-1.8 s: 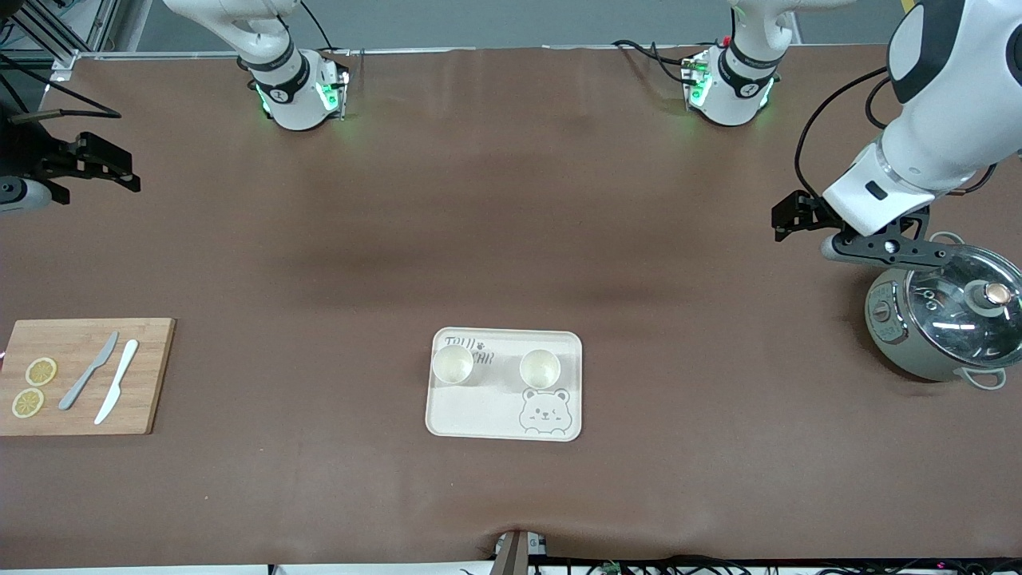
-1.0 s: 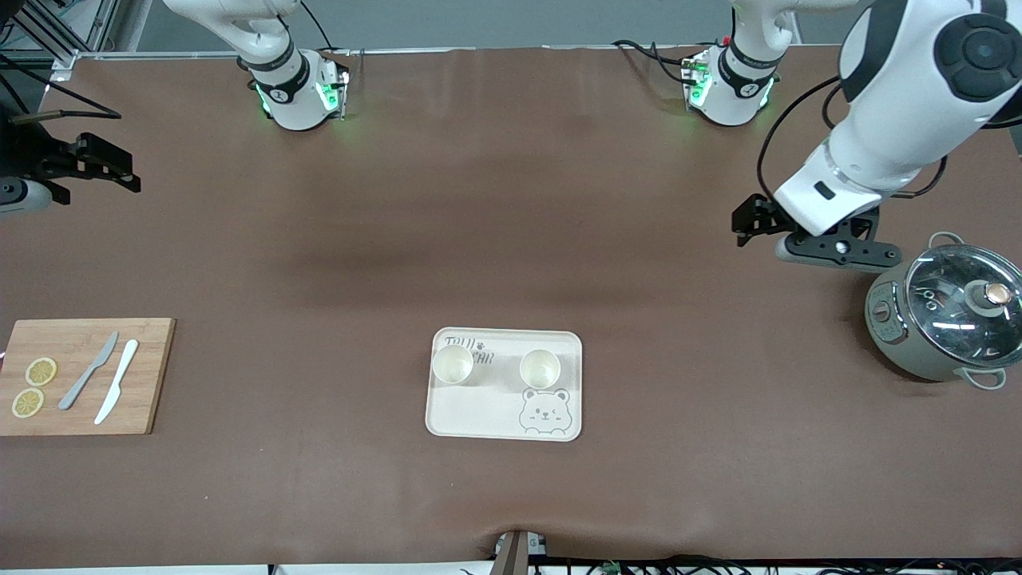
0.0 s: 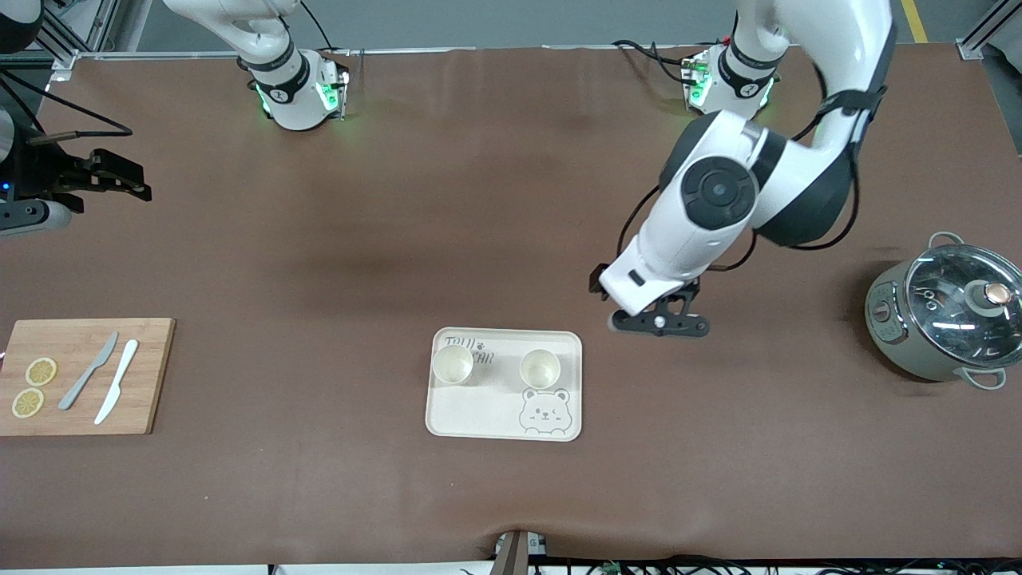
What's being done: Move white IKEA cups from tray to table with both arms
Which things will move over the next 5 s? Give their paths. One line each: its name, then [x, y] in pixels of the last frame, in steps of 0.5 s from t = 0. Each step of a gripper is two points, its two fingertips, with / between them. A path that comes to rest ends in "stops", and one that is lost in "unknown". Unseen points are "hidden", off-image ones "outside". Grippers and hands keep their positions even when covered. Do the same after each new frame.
white cup: [540, 369] [540, 369] [540, 369] [540, 369] [540, 369] [540, 369] [540, 369] [540, 369] [552, 367] [624, 347] [660, 321]
robot's left gripper: [602, 296]/[656, 301] [566, 330]/[616, 335] [543, 348]/[591, 354] [543, 371]/[589, 376] [541, 375]/[586, 381] [537, 374]/[581, 379] [548, 378]/[567, 379] [555, 379]/[557, 379] [569, 376]/[571, 376] [638, 354]/[640, 354] [677, 327]/[678, 328]
robot's right gripper: [87, 207]/[149, 195] [97, 216]/[157, 204] [102, 231]/[159, 222] [112, 241]/[166, 232] [150, 238]/[202, 240] [185, 245]/[233, 255] [202, 244]/[248, 260] [228, 261]/[270, 282] [255, 269]/[293, 297] [284, 276]/[320, 306] [306, 287]/[339, 320]

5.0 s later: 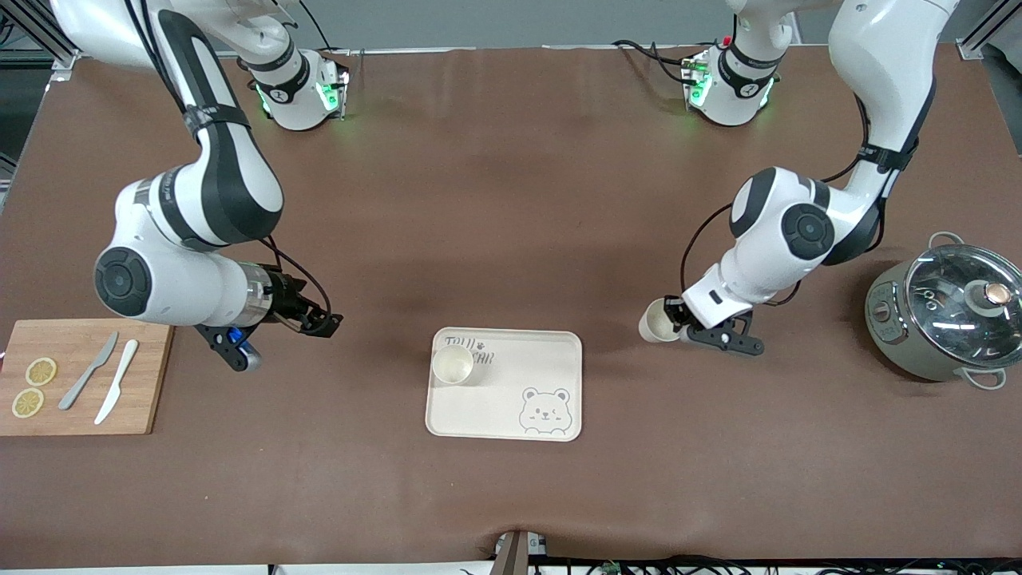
white cup: [453, 364] [453, 364] [453, 364] [453, 364] [453, 364] [453, 364] [453, 364] [453, 365] [452, 366] [421, 362] [377, 354]
white cup: [659, 321] [676, 300] [693, 279] [702, 268] stops
robot's left gripper: [676, 328]/[678, 328] [689, 297]/[691, 298] [705, 283]/[707, 283] [717, 276]/[719, 276] [719, 266]/[721, 267] [719, 265]/[720, 265] [715, 266]/[717, 266] [713, 268]/[715, 269] [702, 265]/[728, 273] [698, 264]/[739, 277] [715, 266]/[760, 278]
robot's right gripper: [305, 287]/[339, 319] [337, 298]/[366, 333] [376, 306]/[402, 342] [400, 308]/[424, 345] [420, 319]/[440, 356] [428, 323]/[447, 361] [438, 331]/[452, 358] [447, 341]/[452, 353] [448, 350]/[448, 351] [426, 353]/[427, 354] [364, 341]/[365, 341]

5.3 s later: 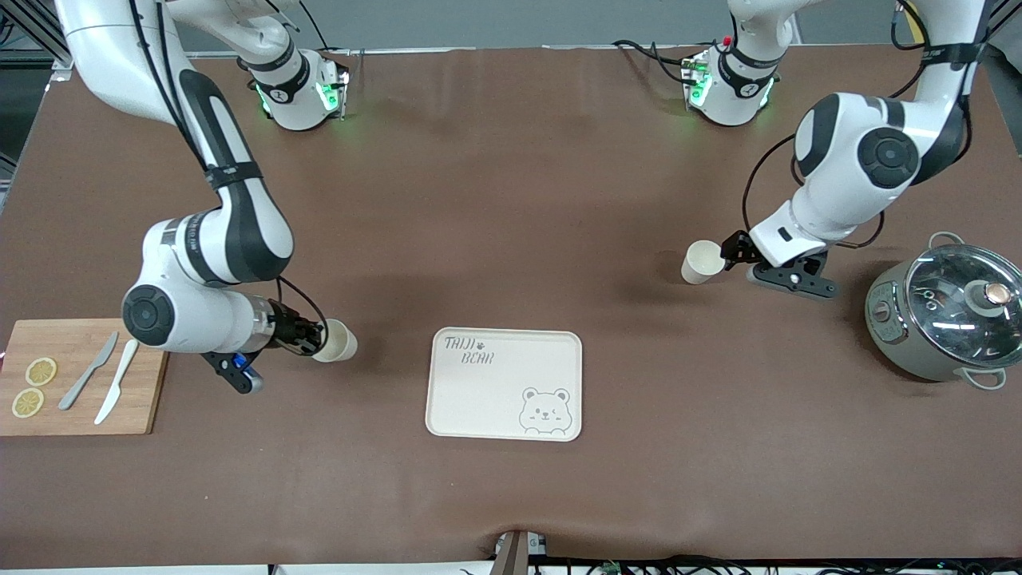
white cup: [334, 340] [287, 326] [251, 326] [238, 323] stops
robot's left gripper: [729, 267]/[777, 280] [748, 271]/[801, 282] [760, 269]/[816, 279] [779, 270]/[837, 278] [767, 265]/[826, 274] [774, 268]/[833, 276] [797, 277]/[859, 283] [793, 280]/[854, 286] [794, 280]/[856, 286] [792, 280]/[854, 286] [788, 271]/[849, 280]
robot's right gripper: [318, 328]/[318, 329] [266, 318]/[266, 318] [229, 320]/[229, 320] [213, 318]/[213, 318] [212, 316]/[213, 316] [204, 316]/[222, 319] [190, 310]/[230, 315] [172, 297]/[215, 303] [139, 289]/[187, 296] [116, 279]/[171, 284] [86, 259]/[146, 262]

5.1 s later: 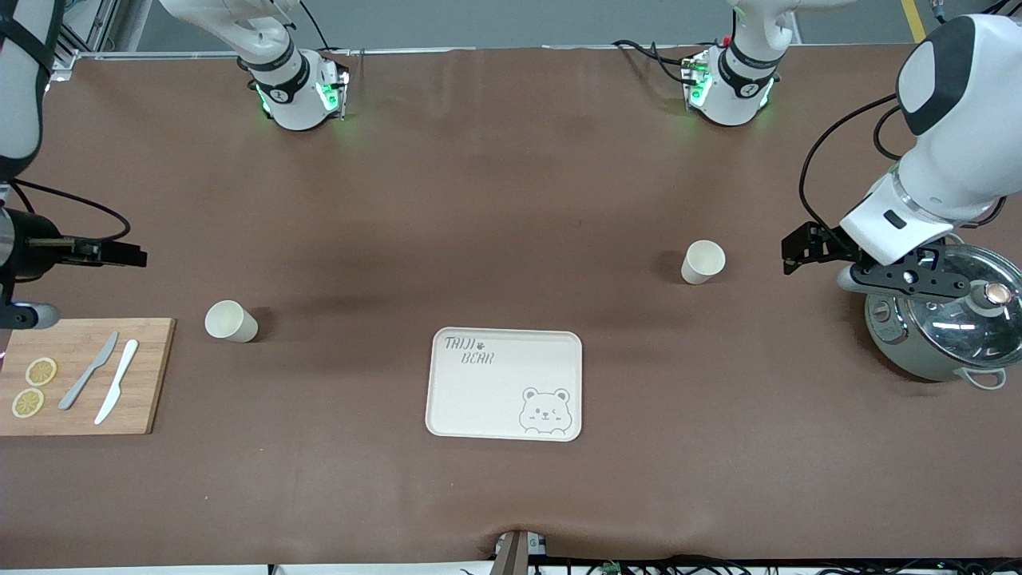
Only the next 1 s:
robot's right gripper: [82, 257]/[143, 259] [55, 235]/[118, 229] [49, 206]/[114, 197]

